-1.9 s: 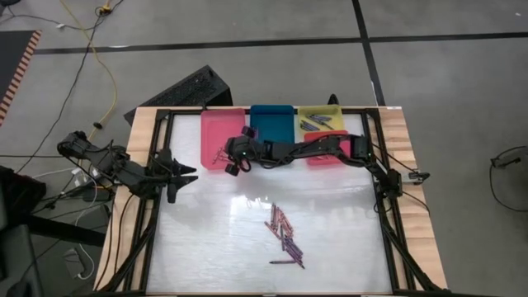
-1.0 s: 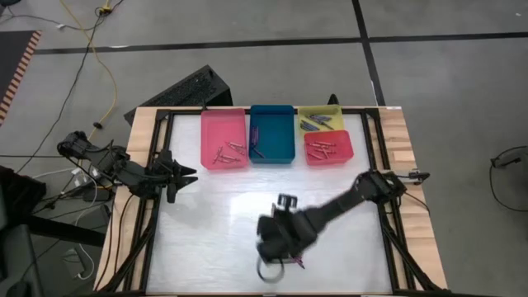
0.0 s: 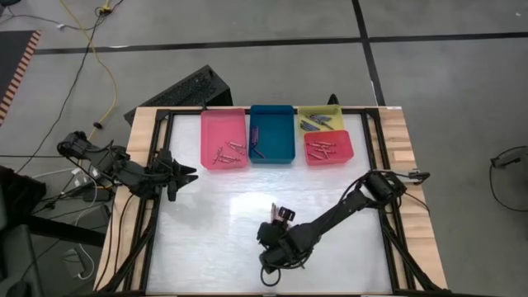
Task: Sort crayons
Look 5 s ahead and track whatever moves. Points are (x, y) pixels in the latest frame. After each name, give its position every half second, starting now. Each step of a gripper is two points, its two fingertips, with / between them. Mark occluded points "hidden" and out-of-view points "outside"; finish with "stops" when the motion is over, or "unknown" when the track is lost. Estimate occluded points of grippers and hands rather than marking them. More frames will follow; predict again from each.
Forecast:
pink crayon: hidden hidden hidden hidden hidden hidden (309, 208) hidden (325, 200) (329, 199) (333, 196)
purple crayon: hidden hidden (295, 246) (295, 246) (296, 245) (300, 243) (304, 240) (307, 238) stops
purple crayon: hidden hidden (292, 249) (292, 249) (294, 249) (297, 249) (299, 249) (303, 245) stops
robot's right gripper: (266, 229)/(269, 222) (266, 227)/(269, 221) (263, 228)/(265, 221) (264, 228)/(266, 222) (266, 227)/(268, 220) (268, 224)/(269, 222) (265, 221)/(265, 221) (287, 181)/(288, 181) (323, 142)/(323, 142) stops

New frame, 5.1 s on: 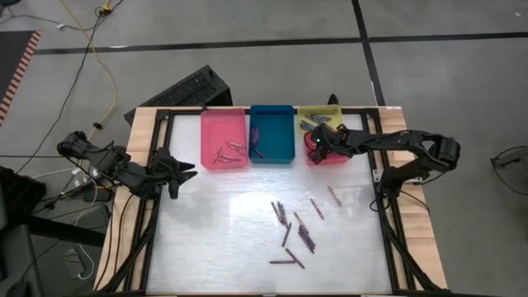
pink crayon: (334, 196) (338, 194) hidden hidden hidden hidden hidden (271, 174) (237, 160) (233, 150) hidden
robot's right gripper: (320, 143)/(322, 142) (324, 146)/(329, 142) (338, 172)/(344, 167) (340, 187)/(346, 183) (340, 193)/(345, 190) (344, 192)/(345, 192) (313, 187)/(313, 187) (271, 177)/(272, 177) (232, 158)/(232, 158) (228, 150)/(228, 150) (227, 153)/(229, 149)

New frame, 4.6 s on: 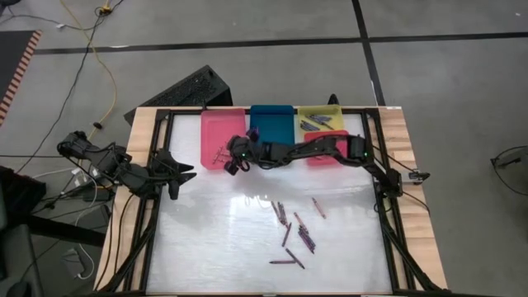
pink crayon: (319, 208) (319, 208) (319, 208) hidden hidden hidden hidden hidden hidden hidden (256, 187)
robot's right gripper: (229, 149)/(230, 147) (225, 158)/(228, 153) (283, 193)/(285, 188) (312, 208)/(315, 203) (319, 205)/(323, 201) (318, 208)/(322, 203) (317, 208)/(321, 203) (318, 208)/(319, 207) (311, 204)/(311, 204) (283, 200)/(283, 200) (255, 182)/(255, 182)

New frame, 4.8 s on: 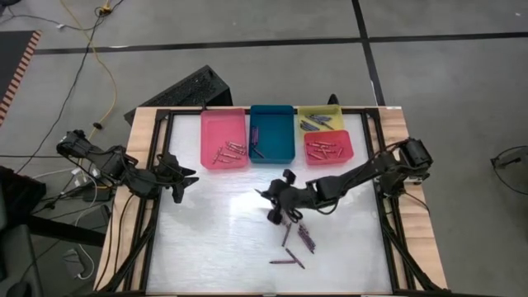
pink crayon: (261, 193) (248, 178) (235, 164) (223, 149) (226, 150) stops
robot's right gripper: (263, 193)/(263, 193) (248, 164)/(249, 164) (233, 155)/(233, 155) (224, 147)/(224, 147) (228, 152)/(228, 152) (231, 153)/(232, 151) (230, 148)/(232, 146) (266, 171)/(267, 168) (298, 217)/(299, 214) (298, 218)/(302, 212) (299, 222)/(303, 217)

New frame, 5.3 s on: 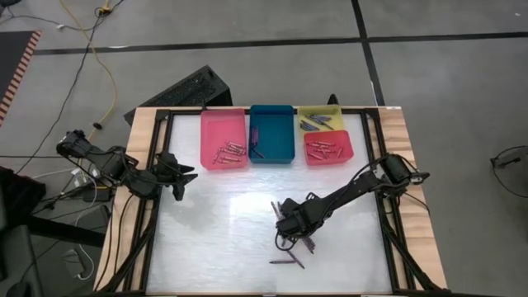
robot's right gripper: (300, 221)/(301, 219) (299, 218)/(299, 218) (298, 200)/(298, 200) (308, 165)/(309, 165) (323, 141)/(324, 141) (329, 141)/(330, 140) (319, 141)/(319, 140) (309, 141)/(310, 141) (303, 140)/(303, 140) (301, 141)/(304, 140) (305, 143)/(308, 141)

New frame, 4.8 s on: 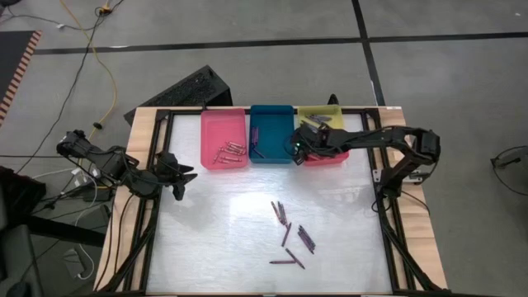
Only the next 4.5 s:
robot's left gripper: (195, 168)/(198, 174) (195, 169)/(198, 174) (196, 171)/(199, 176) (200, 174)/(203, 179) (205, 173)/(208, 180) stops
robot's right gripper: (303, 142)/(305, 140) (308, 155)/(310, 153) (312, 202)/(313, 198) (292, 225)/(293, 221) (294, 235)/(295, 231) (306, 230)/(308, 227) stops

